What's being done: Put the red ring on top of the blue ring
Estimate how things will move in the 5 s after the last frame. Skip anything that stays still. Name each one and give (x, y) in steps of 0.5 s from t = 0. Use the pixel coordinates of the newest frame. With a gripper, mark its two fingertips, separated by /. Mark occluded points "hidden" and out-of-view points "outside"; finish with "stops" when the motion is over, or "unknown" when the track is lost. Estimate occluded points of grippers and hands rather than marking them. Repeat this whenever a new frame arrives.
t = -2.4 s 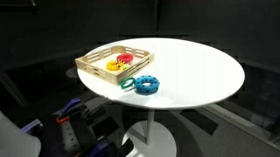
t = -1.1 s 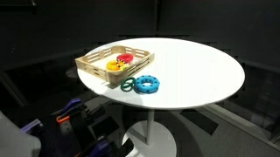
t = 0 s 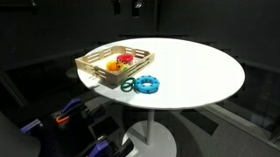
gripper: (135, 17)/(118, 15) (135, 17)/(118, 16) (134, 23)/(118, 21) (126, 36)/(111, 34) (122, 40)/(107, 38) (122, 40)/(108, 39) (122, 42)/(107, 41) (121, 51)/(107, 50) (124, 55)/(110, 53) (124, 57)/(111, 56) (120, 59)/(115, 58)

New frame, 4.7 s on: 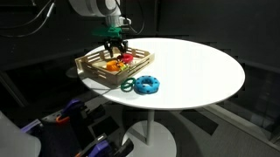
red ring: (125, 58) (124, 53) (125, 46) (128, 37) (141, 35) (148, 44) (151, 58) (150, 69) (148, 76) (147, 80) (147, 80)
gripper: (122, 58)/(112, 57) (120, 58)/(116, 57) (122, 48)/(117, 48) (125, 38)/(120, 38) (137, 37)/(132, 37) (144, 45)/(139, 44) (146, 59)/(140, 57) (146, 70)/(140, 68) (144, 76)/(138, 74) (147, 78)/(134, 73) (151, 72)/(134, 65)

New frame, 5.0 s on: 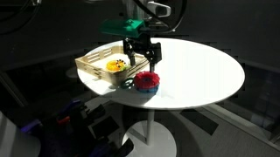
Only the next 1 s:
gripper: (151, 72)/(134, 65) (144, 57)/(126, 51) (139, 35)/(120, 30)

